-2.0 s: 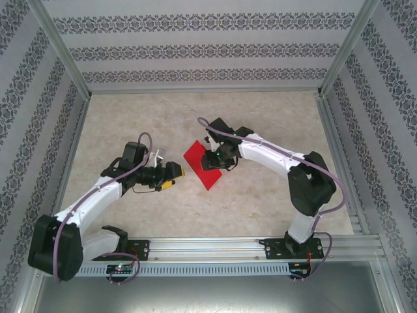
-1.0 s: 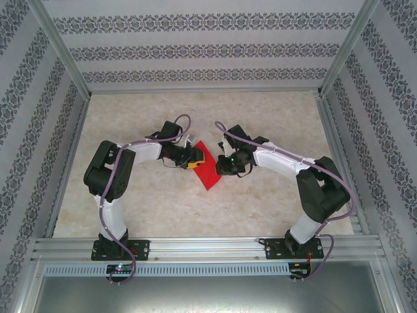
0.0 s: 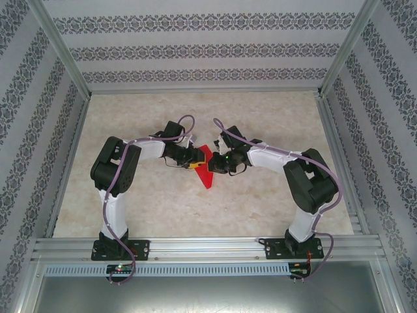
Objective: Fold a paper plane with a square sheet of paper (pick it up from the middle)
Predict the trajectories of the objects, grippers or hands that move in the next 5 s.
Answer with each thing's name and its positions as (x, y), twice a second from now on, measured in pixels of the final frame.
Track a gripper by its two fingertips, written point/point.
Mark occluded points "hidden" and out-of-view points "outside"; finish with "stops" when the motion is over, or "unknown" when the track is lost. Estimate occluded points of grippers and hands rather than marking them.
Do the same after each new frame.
robot's left gripper: (201, 165)/(206, 162) (201, 165)/(206, 162) (201, 165)/(206, 163) (201, 165)/(206, 163) (201, 165)/(206, 163) (200, 162)/(206, 159) (193, 153)/(201, 149) (193, 164)/(198, 161) (194, 168)/(198, 166) (197, 171)/(199, 169) (197, 171)/(197, 171)
robot's right gripper: (209, 170)/(210, 170) (207, 170)/(208, 170) (206, 171)/(207, 171) (205, 172)/(207, 173) (204, 172)/(206, 173) (202, 171)/(206, 173) (199, 169)/(205, 172) (200, 169)/(205, 172) (204, 172)/(205, 173) stops

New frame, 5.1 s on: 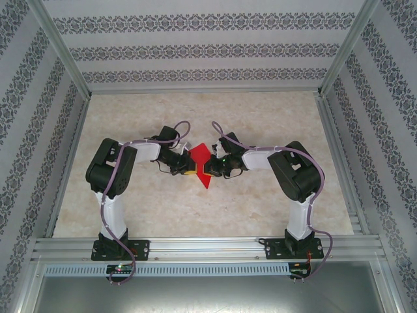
robot's right gripper: (204, 173)/(205, 173) (203, 171)/(205, 171) (201, 176)/(202, 177) (201, 182)/(201, 182) (200, 186)/(200, 187) (199, 189)/(200, 189) (201, 182)/(202, 182) (199, 184)/(200, 184) (201, 191)/(202, 191) (203, 168)/(204, 168) (207, 167)/(208, 168)

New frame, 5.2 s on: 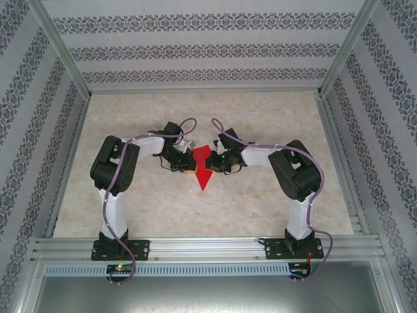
robot's left gripper: (195, 171)/(196, 171) (190, 162)/(194, 161) (199, 178)/(201, 178) (202, 182)/(204, 182) (201, 183)/(203, 183) (200, 183)/(202, 183) (200, 184)/(202, 184) (201, 175)/(205, 175) (197, 178)/(201, 178) stops
robot's right gripper: (207, 167)/(208, 168) (206, 167)/(207, 168) (205, 168)/(206, 168) (205, 167)/(206, 168) (205, 166)/(207, 167) (213, 160)/(214, 161) (217, 155)/(220, 156) (212, 165)/(217, 167) (212, 169)/(218, 171) (208, 168)/(213, 170) (205, 166)/(209, 168)

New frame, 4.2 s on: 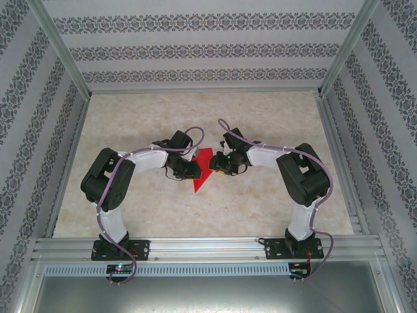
robot's right gripper: (211, 169)/(216, 171) (207, 167)/(212, 169) (206, 166)/(208, 168) (209, 170)/(210, 171) (206, 168)/(209, 170) (204, 169)/(207, 170) (203, 170)/(204, 170) (200, 169)/(201, 169) (203, 172)/(205, 174) stops

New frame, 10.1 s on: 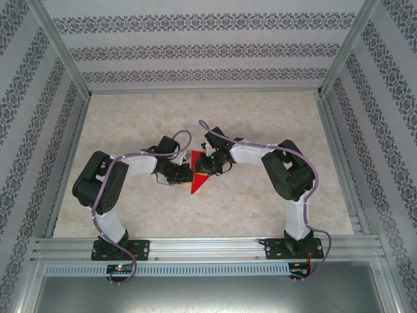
robot's left gripper: (193, 181)/(194, 181) (194, 183)/(195, 183) (194, 183)/(195, 183) (194, 183)/(195, 183) (192, 182)/(195, 182) (191, 184)/(195, 184) (194, 186)/(196, 186) (194, 189)/(197, 189) (195, 191)/(198, 191) stops
robot's right gripper: (196, 173)/(199, 173) (197, 166)/(202, 168) (198, 164)/(202, 165) (198, 167)/(201, 168) (198, 167)/(200, 168) (197, 167)/(200, 168) (197, 167)/(200, 168) (197, 167)/(200, 169) (197, 168)/(200, 169) (198, 168)/(201, 169) (204, 169)/(208, 171)

